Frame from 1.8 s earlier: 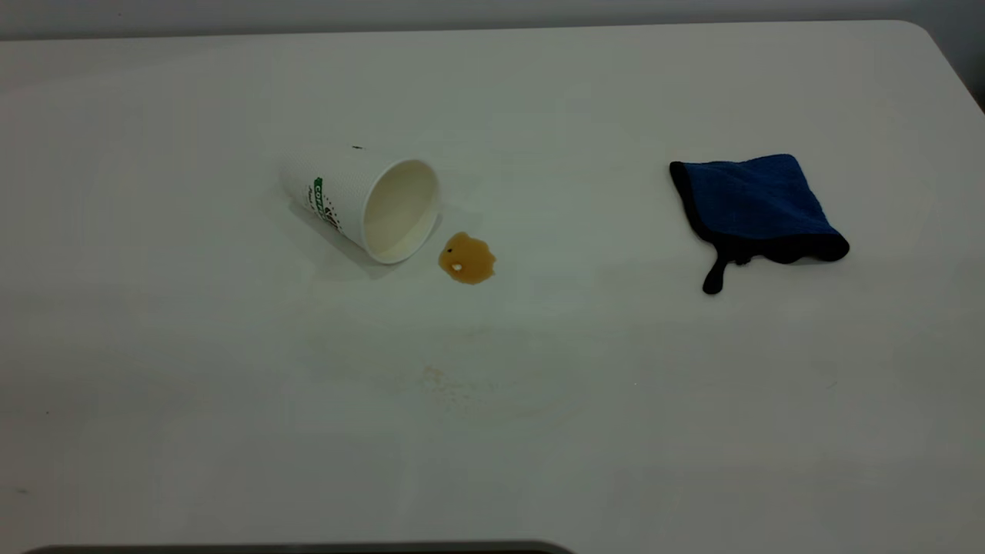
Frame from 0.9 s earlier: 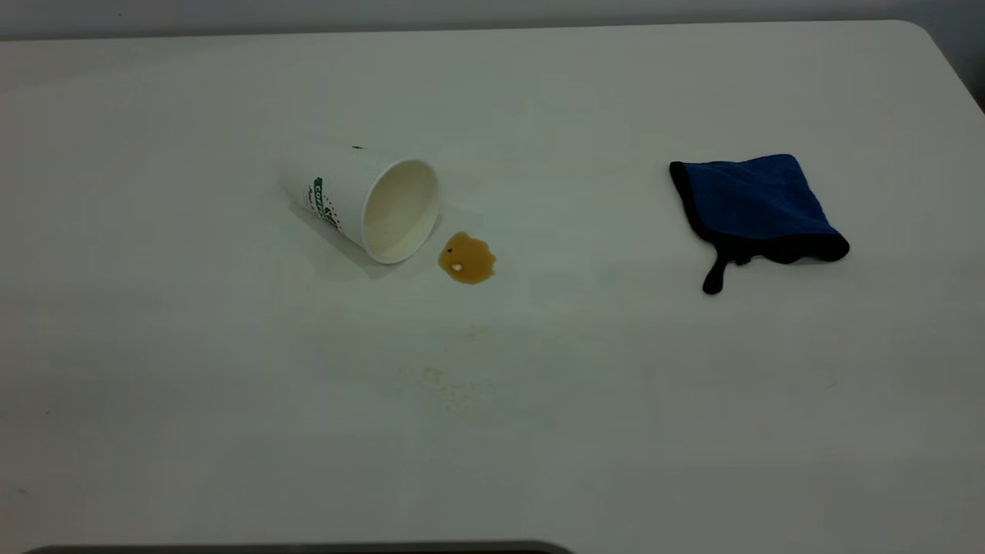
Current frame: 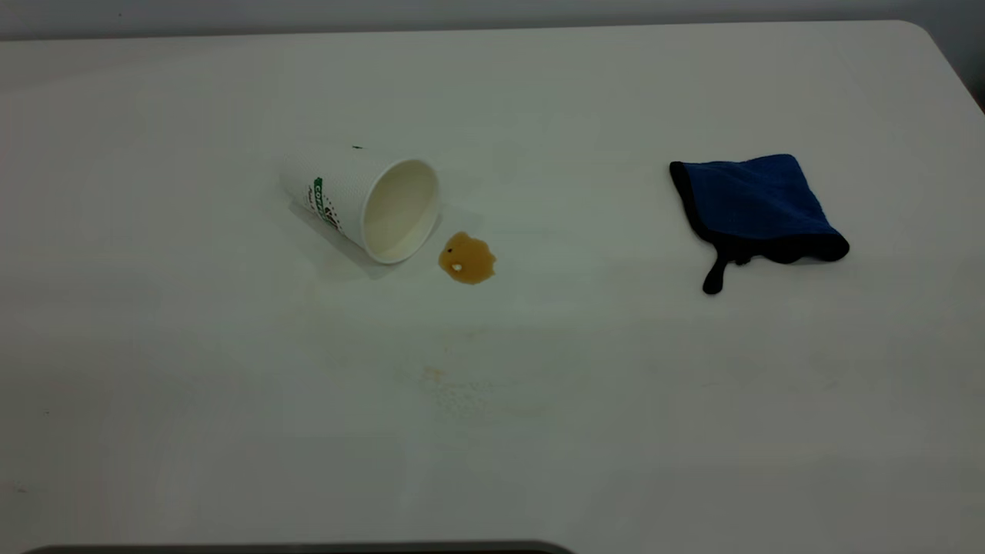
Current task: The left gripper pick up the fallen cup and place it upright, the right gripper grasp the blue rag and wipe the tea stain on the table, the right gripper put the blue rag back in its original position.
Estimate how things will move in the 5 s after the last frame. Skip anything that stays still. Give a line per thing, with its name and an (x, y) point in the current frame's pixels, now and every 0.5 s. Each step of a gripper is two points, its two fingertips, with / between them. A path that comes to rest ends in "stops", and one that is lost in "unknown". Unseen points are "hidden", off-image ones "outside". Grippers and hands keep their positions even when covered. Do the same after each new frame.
white paper cup: (363, 203) (363, 203) (363, 203) (363, 203) (363, 203) (363, 203) (363, 203) (362, 203) (333, 172) (277, 141) (276, 149)
robot's left gripper: outside outside outside (211, 89)/(275, 141) (400, 162)/(452, 206) (420, 183)/(465, 226) (400, 181)/(442, 224) (395, 186)/(433, 224) (357, 172)/(358, 172) (250, 68)/(250, 68) (253, 92)/(253, 92)

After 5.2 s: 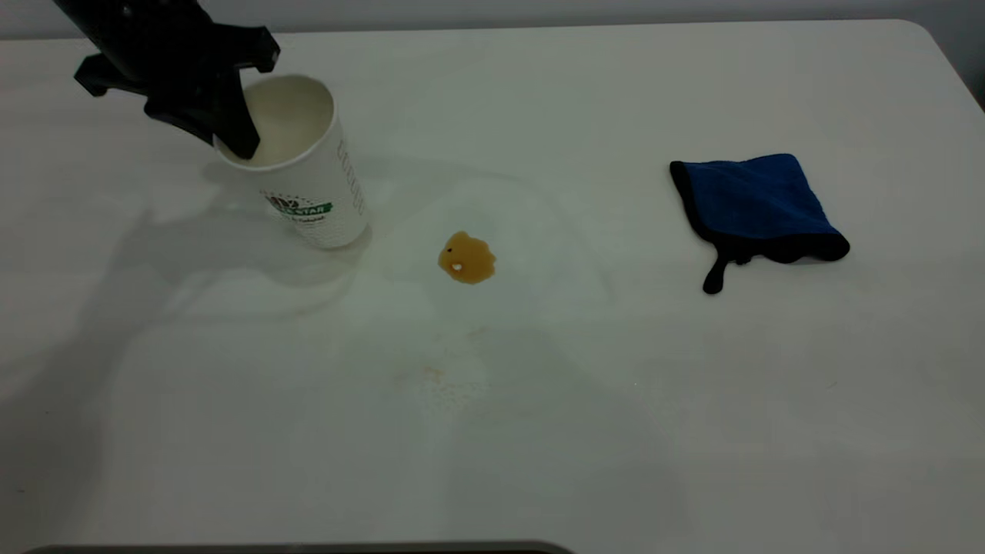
white paper cup: (297, 160) (267, 159) (256, 170) stops
robot's left gripper: (260, 127)/(260, 127) (228, 130)/(229, 130) (208, 135)/(245, 130) (146, 58)/(212, 52) outside outside outside outside outside stops

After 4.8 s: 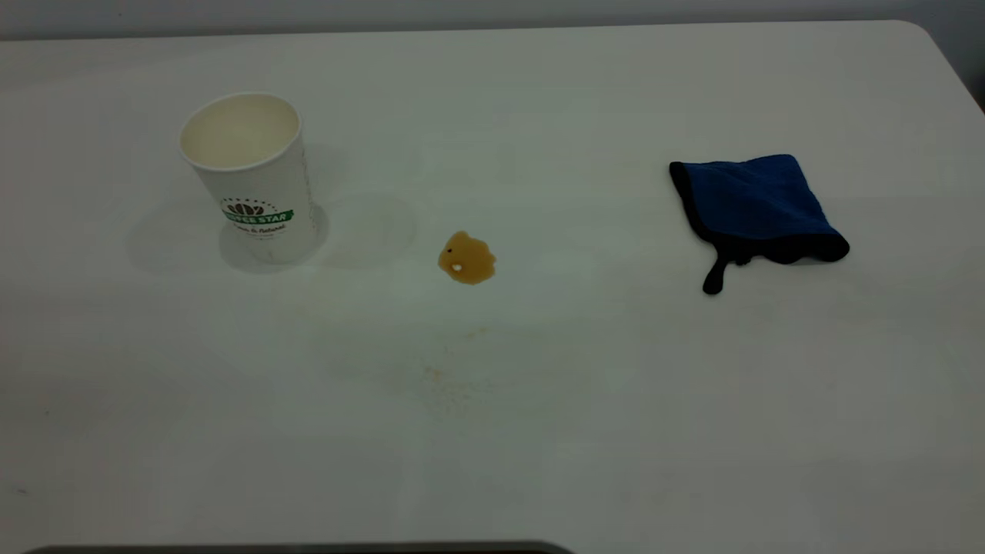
blue rag with black trim: (756, 211) (756, 211) (756, 211) (756, 212) (736, 210) (622, 204) (473, 233) (467, 266) (541, 234) (558, 238) (576, 242)
robot's right gripper: outside outside (757, 140)/(807, 111) (735, 219)/(777, 190) (748, 240)/(761, 231) (605, 212)/(608, 209) (462, 225)/(465, 222) (499, 326)/(501, 322) (527, 213)/(531, 210) (485, 344)/(487, 340) (588, 239)/(591, 236)

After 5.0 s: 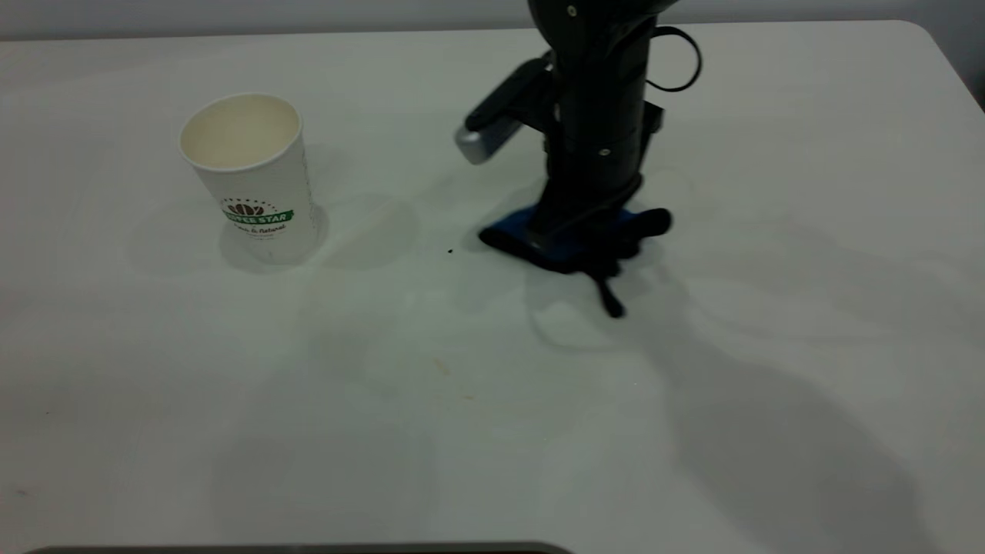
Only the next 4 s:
blue rag with black trim: (576, 242) (549, 309) (572, 335) (696, 259) (757, 226) stops
robot's right gripper: (588, 239)/(591, 236) (431, 343)/(435, 339) (595, 323)/(598, 320) (767, 225)/(772, 223) (737, 116)/(792, 96) outside outside outside outside

